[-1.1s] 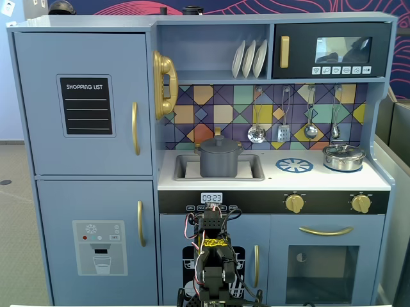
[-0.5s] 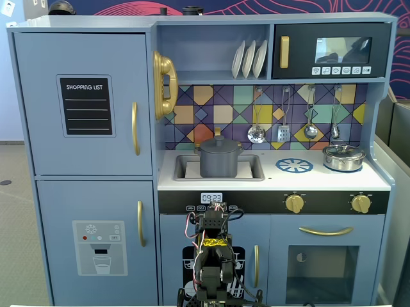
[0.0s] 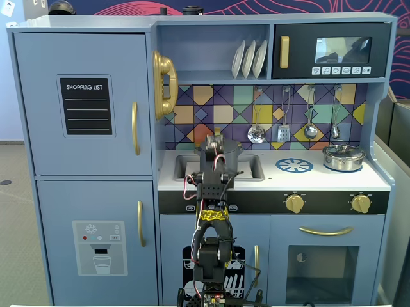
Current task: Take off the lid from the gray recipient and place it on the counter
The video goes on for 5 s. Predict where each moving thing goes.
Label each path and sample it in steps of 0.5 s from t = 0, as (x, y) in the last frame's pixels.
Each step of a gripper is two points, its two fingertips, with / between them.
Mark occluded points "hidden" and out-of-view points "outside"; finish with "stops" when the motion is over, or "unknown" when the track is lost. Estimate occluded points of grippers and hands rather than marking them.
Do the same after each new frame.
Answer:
gray pot lid: (219, 144) (219, 144) (219, 144) (219, 144) (219, 144) (219, 144) (243, 154) (267, 164) (291, 173) stops
black robot gripper: (213, 165)/(218, 165) (212, 152)/(220, 152) (209, 146)/(224, 146) (212, 143)/(226, 143) (214, 140)/(225, 140) (215, 139)/(223, 139) (239, 148)/(246, 149) (264, 157)/(270, 159) (288, 166)/(293, 169) (288, 168)/(294, 170) (284, 166)/(297, 171)

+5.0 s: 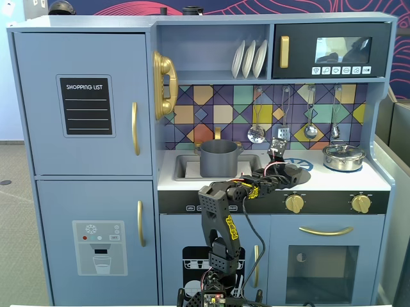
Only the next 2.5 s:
black robot gripper: (287, 167)/(300, 171) (246, 158)/(256, 161) (220, 185)/(227, 186) (212, 217)/(217, 217) (211, 225)/(215, 225) (211, 225)/(215, 225)

